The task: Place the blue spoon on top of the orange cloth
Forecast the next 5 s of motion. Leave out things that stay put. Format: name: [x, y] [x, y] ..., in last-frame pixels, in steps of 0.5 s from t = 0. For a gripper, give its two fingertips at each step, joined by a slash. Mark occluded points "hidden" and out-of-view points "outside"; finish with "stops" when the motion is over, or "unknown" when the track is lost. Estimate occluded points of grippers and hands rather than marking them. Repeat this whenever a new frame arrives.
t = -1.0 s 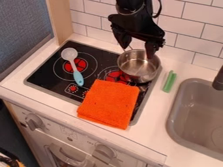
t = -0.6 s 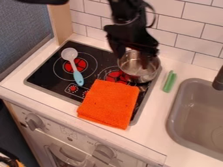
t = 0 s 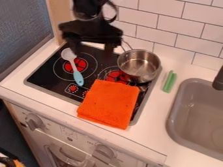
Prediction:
white spoon with blue handle: [74, 66] [74, 66] [74, 66] [74, 66] [74, 66] [71, 62] [72, 42] [80, 44] [90, 64] [101, 84] [108, 98]
black robot gripper: [76, 55]/[108, 59] [65, 62]/[96, 62] [64, 72]/[93, 70] [67, 78]/[90, 77] [76, 79]/[87, 76] [72, 74]/[82, 71] [75, 55]/[85, 52] [83, 59]/[93, 56] [94, 80]/[104, 77] [105, 102]/[115, 97] [111, 114]/[125, 109]

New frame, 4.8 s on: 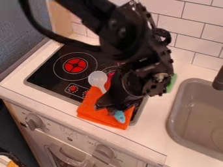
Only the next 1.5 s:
white spoon with blue handle: [108, 96] [109, 101] stops
black robot gripper: [111, 114]/[122, 110] [110, 115]/[131, 108] [108, 109]/[134, 100] [111, 96]/[139, 85]

